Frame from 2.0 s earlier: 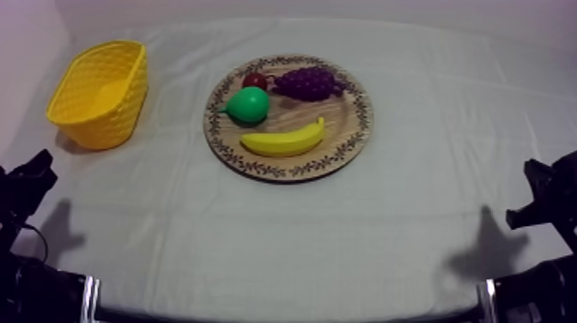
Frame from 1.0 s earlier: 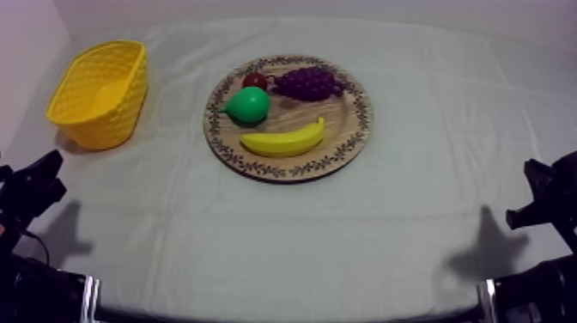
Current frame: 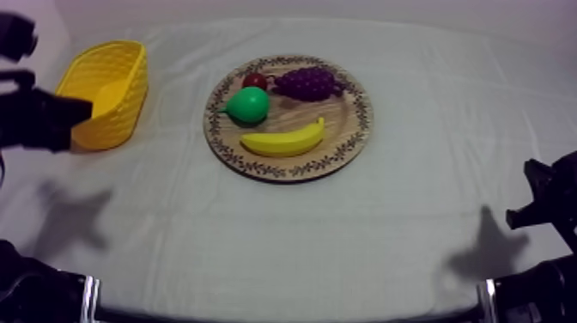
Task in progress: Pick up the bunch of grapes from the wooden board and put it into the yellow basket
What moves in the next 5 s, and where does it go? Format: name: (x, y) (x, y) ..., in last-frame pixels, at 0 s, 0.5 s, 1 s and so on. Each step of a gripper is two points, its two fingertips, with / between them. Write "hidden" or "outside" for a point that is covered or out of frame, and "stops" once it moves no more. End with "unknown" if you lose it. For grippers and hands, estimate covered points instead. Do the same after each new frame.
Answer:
purple bunch of grapes: (307, 84) (307, 84) (307, 84) (307, 84) (307, 84) (307, 84) (307, 84) (307, 84) (307, 85) (308, 86) (319, 67)
robot's left gripper: (84, 117)/(84, 118) (159, 23)/(159, 23) (261, 0)/(261, 0) (310, 15)/(310, 15) (300, 10)/(309, 27) (292, 7)/(310, 47) (311, 39)/(329, 80) (315, 65)/(333, 102) (310, 69)/(328, 103) (309, 77)/(326, 103) (315, 62)/(332, 89)

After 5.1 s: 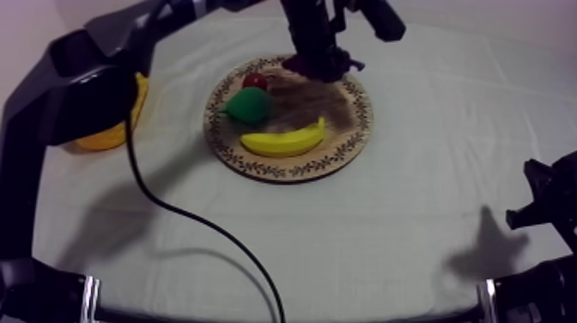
purple bunch of grapes: (321, 64) (277, 26) (191, 4) (117, 10) (88, 30) (93, 74) (100, 96) (103, 107) stops
robot's left gripper: (317, 55)/(335, 84) (292, 12)/(315, 43) outside outside (68, 27)/(99, 23) (86, 82)/(116, 79) (89, 98)/(120, 94) (81, 93)/(126, 88) (64, 70)/(111, 62) (36, 61)/(76, 54) (21, 83)/(46, 82)

